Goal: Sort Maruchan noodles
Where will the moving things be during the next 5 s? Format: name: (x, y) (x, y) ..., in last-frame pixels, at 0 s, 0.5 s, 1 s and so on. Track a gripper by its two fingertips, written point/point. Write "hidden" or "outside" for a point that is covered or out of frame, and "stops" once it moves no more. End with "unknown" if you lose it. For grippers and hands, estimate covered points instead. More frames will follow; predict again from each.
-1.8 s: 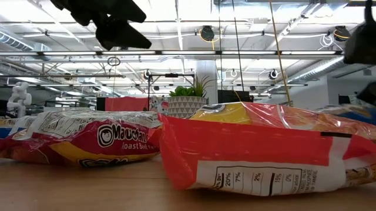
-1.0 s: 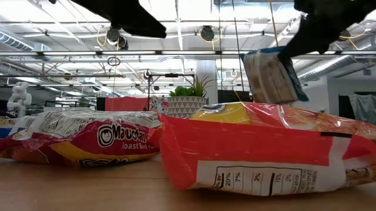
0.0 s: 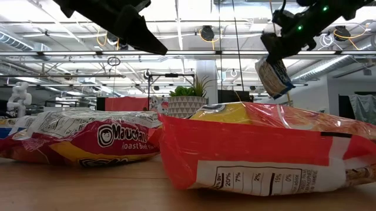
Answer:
blue Maruchan noodle packet: (274, 76) (283, 88) (290, 98) (293, 103) (295, 106) (293, 107) (290, 108) (286, 110) stops
robot's left gripper: (166, 53)/(167, 51) (166, 52)/(165, 50) (162, 58)/(160, 58) (161, 60)/(159, 59) (161, 60)/(159, 59) (161, 60)/(159, 59) (161, 60)/(159, 59) (159, 62)/(157, 61) (160, 61)/(159, 60) (158, 65)/(157, 64) (156, 69)/(155, 68)
robot's right gripper: (269, 59)/(269, 59) (275, 74)/(275, 74) (283, 85)/(283, 85) (288, 87)/(288, 87) (292, 90)/(292, 90) (290, 91)/(294, 89) (279, 88)/(286, 86) (272, 80)/(280, 79) (257, 77)/(267, 73) (257, 99)/(270, 93) (261, 102)/(275, 94)

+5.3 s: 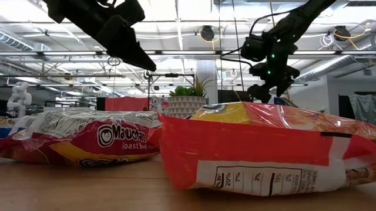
blue Maruchan noodle packet: (286, 110) (286, 110) (279, 108) (267, 99) (271, 91) (284, 90) (296, 99) (290, 100) (285, 102) (281, 105) (279, 109)
robot's left gripper: (156, 69)/(155, 68) (157, 69)/(155, 67) (157, 69)/(155, 67) (156, 69)/(155, 67) (155, 69)/(153, 66) (155, 68)/(152, 65) (156, 67)/(153, 64) (159, 62)/(157, 59) stops
robot's right gripper: (266, 103)/(279, 95) (275, 104)/(281, 101) (268, 97)/(268, 97) (258, 83)/(258, 83) (265, 75)/(265, 75) (281, 69)/(281, 69) (294, 78)/(294, 78) (295, 78)/(295, 78) (282, 82)/(282, 82) (271, 86)/(271, 86) (260, 87)/(263, 86)

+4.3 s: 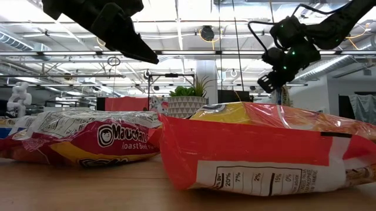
blue Maruchan noodle packet: (281, 103) (280, 108) (278, 112) (277, 115) (277, 115) hidden hidden hidden (268, 107) (273, 102) (276, 103)
robot's left gripper: (159, 62)/(157, 59) (159, 62)/(157, 59) (159, 62)/(157, 59) (161, 59)/(159, 56) (161, 59)/(159, 56) (162, 57)/(161, 53) stops
robot's right gripper: (274, 84)/(274, 84) (260, 86)/(261, 86) (260, 94)/(266, 91) (266, 97)/(274, 96) (275, 107)/(285, 107) (276, 114)/(286, 114) (276, 116)/(286, 117) (269, 123)/(278, 124) (274, 122)/(276, 122) (282, 108)/(283, 108) (291, 106)/(291, 106)

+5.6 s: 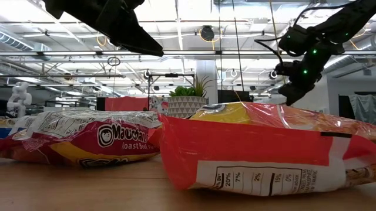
robot's left gripper: (164, 54)/(162, 51) (159, 62)/(156, 59) (123, 101)/(120, 101) (112, 105)/(112, 104) (93, 107)/(89, 104) (93, 105)/(89, 103) (84, 108)/(79, 109) (81, 109)/(76, 108) (83, 109)/(79, 107) (84, 109)/(85, 108) (89, 121)/(92, 126)
robot's right gripper: (287, 102)/(290, 99) (255, 83)/(260, 82) (249, 81)/(254, 82) (249, 77)/(254, 84) (250, 56)/(255, 66) (248, 51)/(252, 62) (247, 52)/(252, 64) (248, 53)/(252, 65) (243, 55)/(247, 68) (241, 51)/(244, 65) (237, 49)/(241, 64)

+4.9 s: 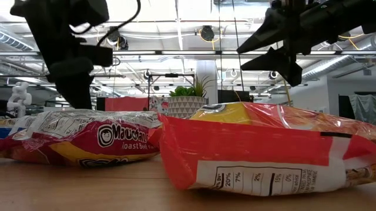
blue Maruchan noodle packet: (28, 129) (29, 129) (31, 129) (33, 129) (32, 127) (67, 113) (110, 91) (143, 68) (149, 55) (149, 45) (150, 44)
robot's left gripper: (89, 118)/(92, 121) (93, 125)/(96, 131) (97, 130)/(100, 135) (90, 144)/(91, 151) (92, 146)/(91, 148) (107, 113)/(106, 114) (143, 59)/(143, 59) (164, 29)/(164, 29) (159, 13)/(159, 13) (164, 2)/(164, 2) outside
robot's right gripper: (239, 48)/(243, 63) (227, 51)/(232, 67) (225, 53)/(230, 69) (226, 52)/(231, 68) (226, 52)/(231, 68) (228, 51)/(232, 68) (229, 57)/(228, 70) (213, 64)/(214, 70) (201, 28)/(201, 42) (186, 12)/(183, 31) (171, 15)/(165, 39)

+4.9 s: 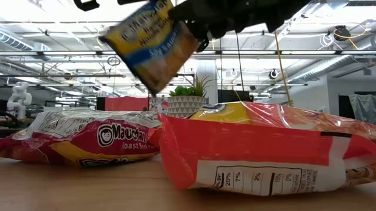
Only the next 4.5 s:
blue Maruchan noodle packet: (152, 45) (145, 40) (152, 47) (159, 54) (177, 60) (212, 63) (239, 78) (265, 80) (289, 87) (294, 96)
robot's left gripper: outside outside outside (181, 11)/(180, 11) (181, 17)/(180, 22) (156, 50)/(157, 56) (140, 62)/(141, 69) (140, 63)/(141, 69) (144, 60)/(145, 66) (148, 58)/(149, 64)
robot's right gripper: (173, 12)/(167, 35) (168, 32)/(160, 56) (167, 40)/(161, 53) (167, 51)/(164, 59) (189, 60)/(188, 65) (221, 68)/(223, 66) (246, 78)/(250, 73) (270, 81)/(275, 76) (292, 84)/(298, 78) (300, 93)/(306, 87)

